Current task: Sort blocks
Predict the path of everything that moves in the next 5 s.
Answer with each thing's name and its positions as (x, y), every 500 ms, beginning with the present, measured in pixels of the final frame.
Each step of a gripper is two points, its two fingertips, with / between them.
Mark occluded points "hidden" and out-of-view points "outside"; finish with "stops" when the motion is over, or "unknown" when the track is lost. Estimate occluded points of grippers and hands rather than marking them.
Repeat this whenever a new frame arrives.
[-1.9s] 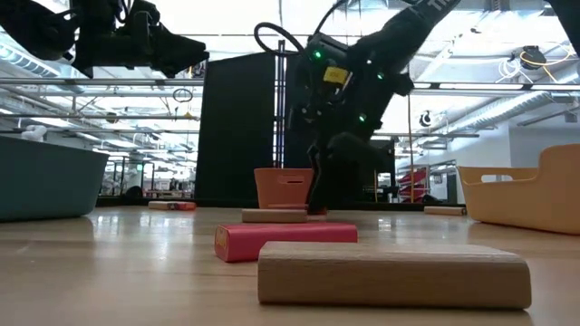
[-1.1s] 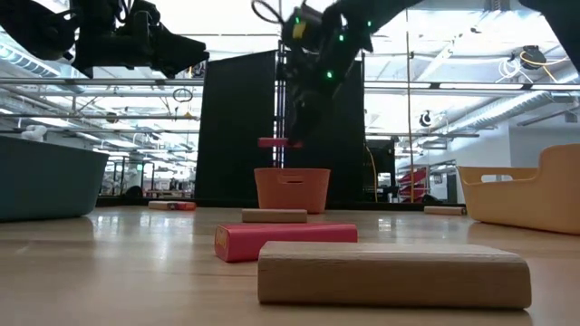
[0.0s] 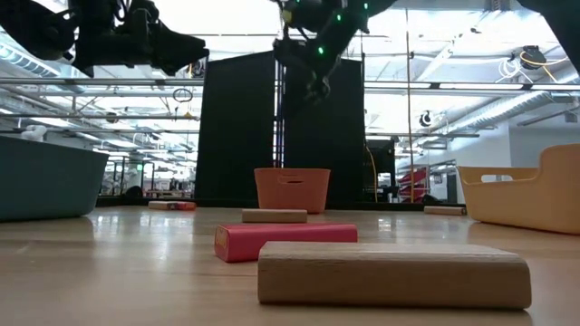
red block: hidden hidden hidden hidden hidden hidden hidden hidden hidden (381, 74) (295, 120)
robot's left gripper: (208, 51)/(204, 42) (207, 44)/(203, 36) (205, 27)/(200, 18) (207, 12)/(200, 5) (224, 34)/(221, 28) (229, 40)/(225, 33) (229, 40)/(225, 33) (229, 40)/(225, 33) (229, 39)/(226, 32) (231, 39)/(227, 31) (229, 74)/(227, 66)
robot's right gripper: (277, 119)/(285, 121) (314, 48)/(335, 86) outside outside outside outside outside outside outside (343, 71)/(343, 69) (288, 141)/(289, 140)

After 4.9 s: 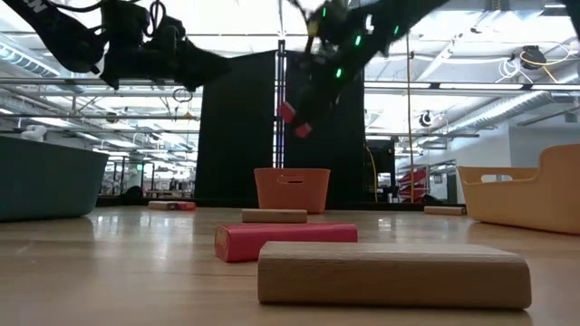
red block: (182, 206) (182, 206) (182, 206) (182, 206) (182, 206) (182, 206) (185, 202) (198, 187) (211, 171) (263, 131) (282, 147)
robot's left gripper: (230, 68)/(227, 60) (227, 78)/(226, 70) (227, 77)/(226, 70) (209, 124)/(217, 119) (201, 173)/(189, 177) (195, 194)/(180, 198) (194, 205)/(179, 209) (190, 206)/(183, 208) (225, 163)/(221, 165) (277, 104)/(275, 101) (286, 125)/(285, 123)
robot's right gripper: (289, 129)/(289, 127) (294, 172)/(298, 170) (288, 163)/(294, 160) (312, 164)/(317, 164) (304, 159)/(307, 159) (304, 167)/(305, 166) (317, 187)/(319, 185) (316, 187)/(318, 185) (330, 191)/(332, 189) (334, 192)/(335, 190) (346, 194)/(347, 189)

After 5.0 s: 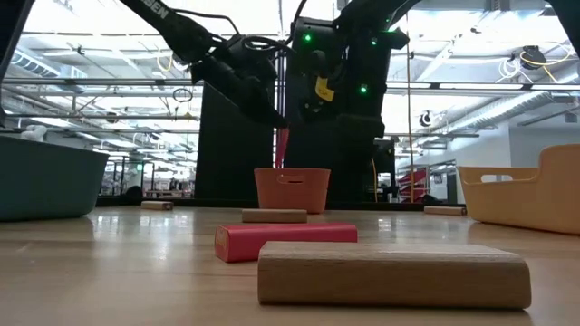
robot's left gripper: (286, 125)/(285, 123) (277, 108)/(277, 102) (225, 48)/(219, 33) outside outside outside outside (135, 7)/outside stops
robot's right gripper: (346, 194)/(347, 189) (352, 194)/(352, 189) (380, 189)/(378, 190) (535, 72)/(526, 98) outside (309, 45)/(296, 52) (401, 114)/(375, 135) outside outside outside outside

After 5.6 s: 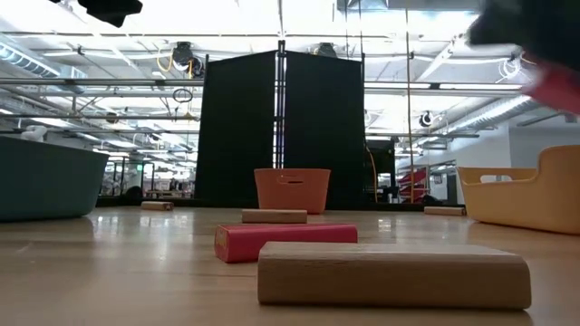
red block: (557, 88) (339, 43) (286, 83) (282, 114) (285, 135) (295, 148) hidden hidden hidden hidden hidden
robot's left gripper: (135, 5)/outside (144, 5)/outside (147, 20)/(134, 8) (162, 46)/(160, 37) (164, 48)/(162, 38) (164, 48)/(161, 38) (164, 50)/(161, 40) (164, 47)/(159, 36) outside outside outside
robot's right gripper: outside/(561, 107) (303, 19)/(303, 28) (274, 87)/(278, 90) (281, 117)/(287, 120) (281, 135)/(287, 138) (288, 145)/(297, 149) (279, 134)/(291, 143) (235, 61)/(243, 83) outside/(258, 31) outside outside

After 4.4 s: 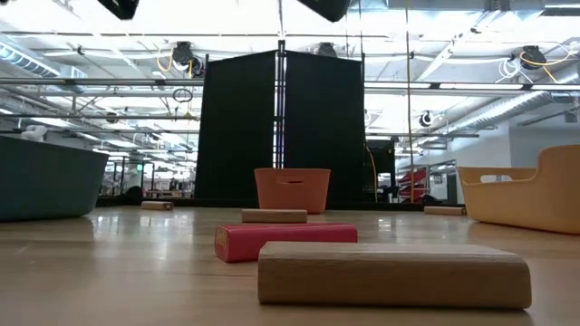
robot's left gripper: outside outside outside outside outside outside outside outside outside outside (60, 68)/(36, 39)
robot's right gripper: outside outside outside outside outside outside outside outside outside/(185, 13) outside/(184, 23) outside/(182, 22)

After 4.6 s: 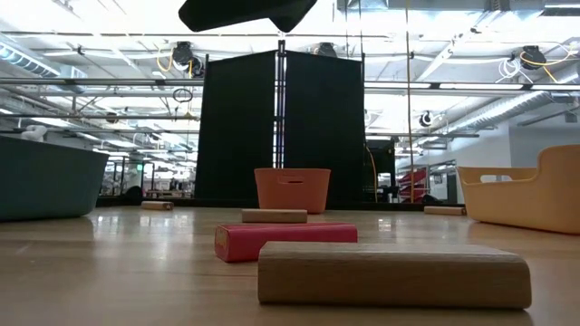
robot's left gripper: outside (95, 66)/(77, 42) (142, 9)/outside outside outside outside outside outside outside outside outside
robot's right gripper: outside/(185, 23) outside/(182, 23) outside outside (302, 12)/(293, 43) (301, 13)/(292, 44) (301, 14)/(292, 44) (293, 1)/(286, 35) outside outside outside

